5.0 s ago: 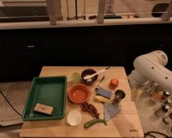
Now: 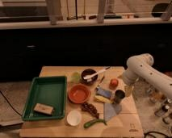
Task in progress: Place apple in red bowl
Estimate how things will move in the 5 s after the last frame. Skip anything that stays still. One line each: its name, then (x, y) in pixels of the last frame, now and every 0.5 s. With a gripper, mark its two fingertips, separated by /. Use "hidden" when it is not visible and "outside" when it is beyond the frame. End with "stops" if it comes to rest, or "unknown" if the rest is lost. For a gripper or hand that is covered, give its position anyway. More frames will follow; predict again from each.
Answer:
robot's right gripper: (126, 96)/(118, 80) (127, 96)/(118, 80) (127, 95)/(117, 80) (127, 94)/(117, 80) (128, 93)/(117, 79) (129, 91)/(115, 79) (127, 89)/(113, 78) (125, 88)/(112, 78) (124, 89)/(111, 80) (122, 90)/(110, 82) (117, 87)/(112, 84)

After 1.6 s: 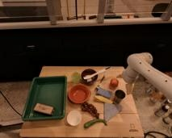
robot's right gripper: (127, 94)/(117, 80) (128, 93)/(116, 79) (128, 91)/(115, 79) (127, 89)/(113, 78) (125, 89)/(111, 79) (124, 89)/(110, 80) (121, 89)/(110, 82) (116, 87)/(113, 85) (117, 83)/(116, 82) (117, 82)/(116, 81) (113, 82)/(111, 81)

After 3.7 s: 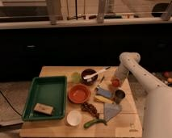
red apple: (116, 82) (114, 82) (112, 82) (111, 82) (109, 82) (107, 82) (105, 82) (103, 82) (102, 82) (100, 81) (99, 81)
robot's right gripper: (116, 85)/(115, 84) (117, 83)/(116, 81) (115, 82)/(113, 81) (111, 82)/(109, 81) (108, 82)/(107, 81) (106, 82)/(104, 81) (103, 82)/(101, 81) (101, 83)/(99, 82) (99, 83)/(97, 82) (98, 83)/(96, 83) (96, 83)/(94, 83)

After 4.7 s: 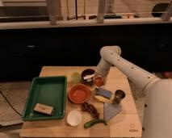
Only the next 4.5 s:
red apple: (99, 81) (99, 82) (98, 82) (97, 82) (97, 82) (96, 82) (95, 83) (95, 83) stops
robot's right gripper: (97, 83)/(95, 83) (96, 83)/(94, 83) (94, 83)/(93, 83) (93, 83)/(91, 83) (92, 83)/(90, 83) (91, 84)/(89, 83) (91, 84)/(90, 83) (91, 84)/(90, 84) (92, 85)/(90, 84) (88, 86)/(87, 86)

